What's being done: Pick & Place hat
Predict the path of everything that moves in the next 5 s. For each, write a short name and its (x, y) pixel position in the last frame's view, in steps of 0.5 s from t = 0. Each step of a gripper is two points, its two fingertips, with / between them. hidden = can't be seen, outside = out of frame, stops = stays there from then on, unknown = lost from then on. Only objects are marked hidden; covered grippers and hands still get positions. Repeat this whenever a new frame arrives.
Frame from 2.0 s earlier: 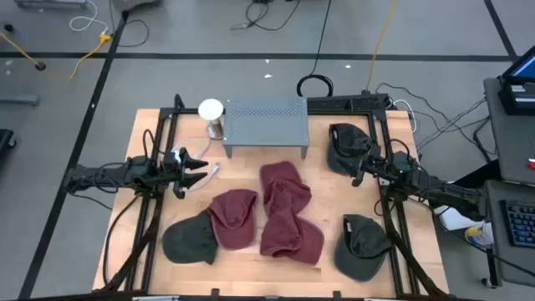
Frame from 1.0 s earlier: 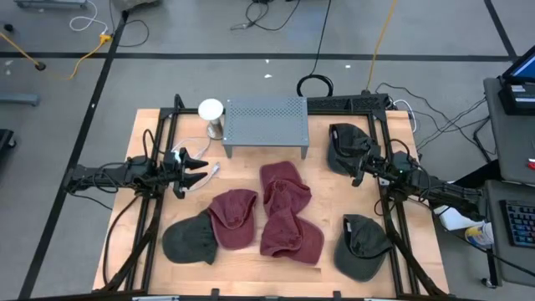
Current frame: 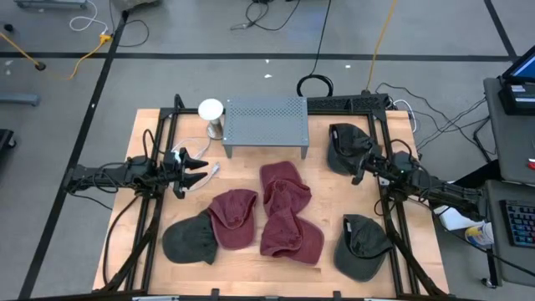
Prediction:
robot's right gripper: (337, 156)/(341, 146) (341, 146)/(346, 138) (352, 116)/(362, 112) (349, 101)/(360, 102) (332, 109)/(343, 114) (329, 136)/(342, 141) (342, 138)/(355, 143) (357, 144)/(369, 149) (363, 147)/(376, 153) (360, 153)/(372, 158) (357, 159)/(370, 163)

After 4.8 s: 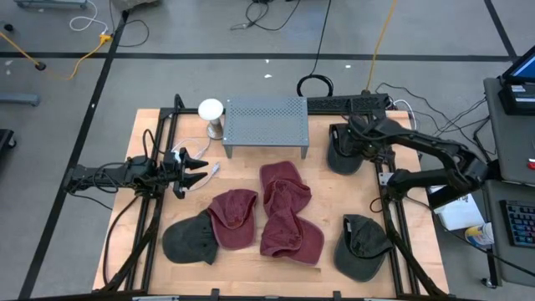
dark grey cap: (347, 149) (347, 149) (344, 148) (340, 138) (340, 117) (334, 97) (328, 81) (313, 84) (296, 94) (276, 112) (264, 118)
robot's left gripper: (209, 164)/(208, 174) (209, 164)/(208, 174) (209, 164)/(208, 174) (209, 164)/(208, 174) (209, 164)/(208, 174) (209, 164)/(208, 174) (209, 164)/(208, 174) (209, 164)/(208, 174) (209, 164)/(208, 174) (207, 162)/(205, 171) (198, 154)/(193, 160)
robot's right gripper: (360, 158)/(372, 162) (354, 162)/(365, 165) (354, 164)/(355, 164) (351, 148)/(351, 148) (358, 128)/(358, 128) (361, 104)/(362, 104) (359, 86)/(359, 86) (351, 82)/(351, 82) (329, 98)/(329, 97) (305, 114)/(306, 114) (292, 118)/(292, 117)

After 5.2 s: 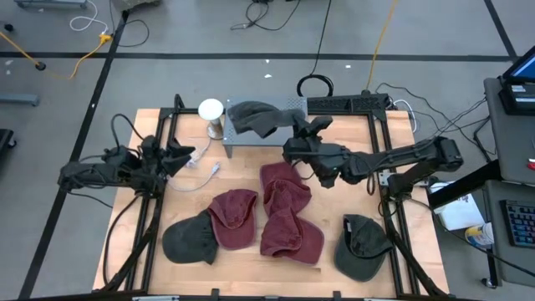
dark grey cap: (262, 118) (260, 114) (259, 107) (266, 102) (263, 109) (262, 112) (254, 113) (236, 105) (237, 113) (248, 111) (267, 112)
robot's left gripper: (196, 149)/(192, 157) (196, 121)/(192, 125) (214, 112)/(209, 111) (231, 114)/(225, 110) (234, 112)/(227, 108) (231, 108)/(229, 106) (225, 96)/(225, 96) (223, 87)/(223, 87) (236, 95)/(235, 95) (250, 93)/(250, 93) (267, 92)/(268, 93)
robot's right gripper: (293, 115)/(293, 115) (292, 111)/(292, 111) (294, 100)/(294, 100) (303, 97)/(303, 96) (298, 102)/(299, 101) (297, 103)/(298, 102) (295, 118)/(299, 113) (310, 137)/(321, 124) (311, 157)/(316, 142) (312, 155)/(317, 140) (313, 150)/(320, 135)

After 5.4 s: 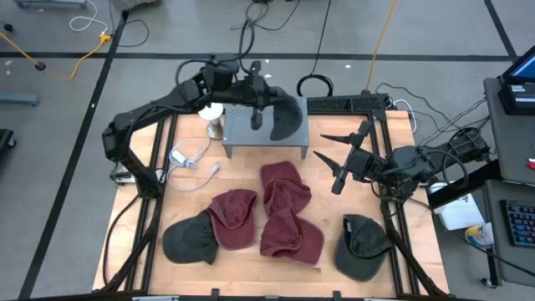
robot's left gripper: (286, 97)/(286, 98) (287, 101)/(287, 102) (285, 104)/(285, 105) (280, 99)/(280, 100) (275, 103)/(275, 104) (272, 105)/(272, 108) (269, 104)/(270, 113) (261, 101)/(269, 114) (259, 100)/(269, 110) (276, 125)/(278, 139) (283, 138)/(283, 150)

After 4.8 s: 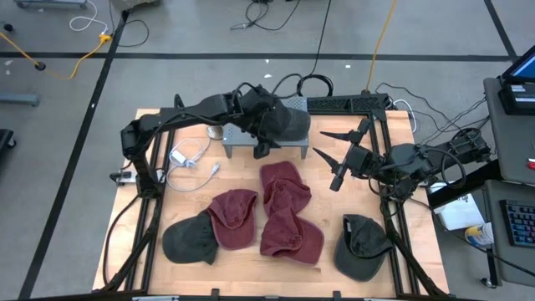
robot's left gripper: (280, 135)/(280, 147) (284, 139)/(285, 150) (287, 128)/(289, 138) (287, 136)/(289, 143) (276, 137)/(279, 146) (264, 145)/(269, 156) (253, 180)/(259, 191) (241, 210)/(246, 220) (238, 219)/(242, 230) (238, 219)/(242, 229) (238, 224)/(241, 235)
robot's right gripper: (313, 147)/(319, 133) (313, 147)/(319, 133) (313, 147)/(319, 133) (313, 146)/(320, 132) (308, 166)/(311, 151) (314, 189)/(311, 176) (325, 211)/(320, 199) (336, 230)/(328, 220) (342, 240)/(335, 231) (347, 246)/(340, 238) (346, 245)/(343, 241)

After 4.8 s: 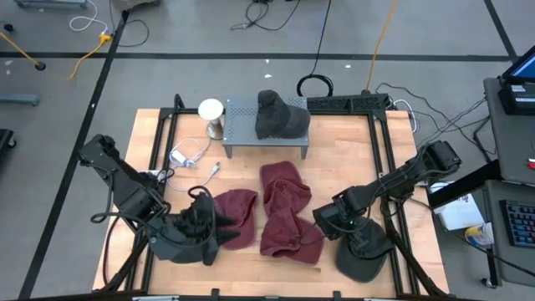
dark grey cap: (364, 249) (361, 255) (364, 247) (342, 220) (323, 195) (310, 176) (300, 161) (290, 146) (285, 140) (284, 141) (290, 140)
robot's left gripper: (238, 223)/(241, 234) (238, 224)/(241, 235) (242, 215)/(246, 225) (251, 200)/(256, 209) (255, 180)/(262, 187) (262, 169)/(268, 174) (259, 151)/(262, 158) (227, 129)/(226, 136) (213, 132)/(208, 135) (231, 152)/(228, 148) (244, 153)/(242, 147)
robot's right gripper: (347, 246)/(341, 239) (348, 243)/(348, 243) (354, 231)/(354, 231) (343, 206)/(343, 205) (331, 183)/(331, 183) (317, 164)/(317, 163) (315, 150)/(316, 149) (311, 143)/(311, 142) (299, 154)/(300, 154) (302, 155)/(302, 155) (312, 150)/(313, 150)

